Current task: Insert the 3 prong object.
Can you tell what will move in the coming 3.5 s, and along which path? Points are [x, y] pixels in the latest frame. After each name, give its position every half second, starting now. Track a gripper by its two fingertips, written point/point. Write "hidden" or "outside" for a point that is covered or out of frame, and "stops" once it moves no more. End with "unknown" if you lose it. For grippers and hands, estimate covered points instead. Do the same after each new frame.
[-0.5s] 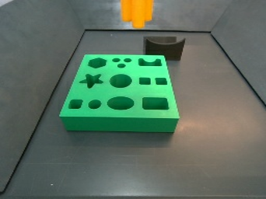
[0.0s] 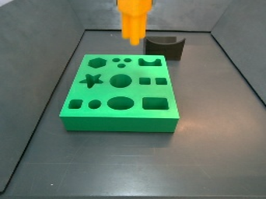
orange three-prong peg: [134, 15] [131, 27] [128, 39] [124, 42] [124, 41] [121, 42] [118, 50] [117, 57]
gripper: [143, 1]/[124, 2] [137, 28]/[121, 29] [135, 34]/[120, 34] [131, 37]/[116, 37] [131, 35]/[116, 35] [131, 36]/[116, 36] [123, 45]/[109, 45] [124, 55]/[110, 55]

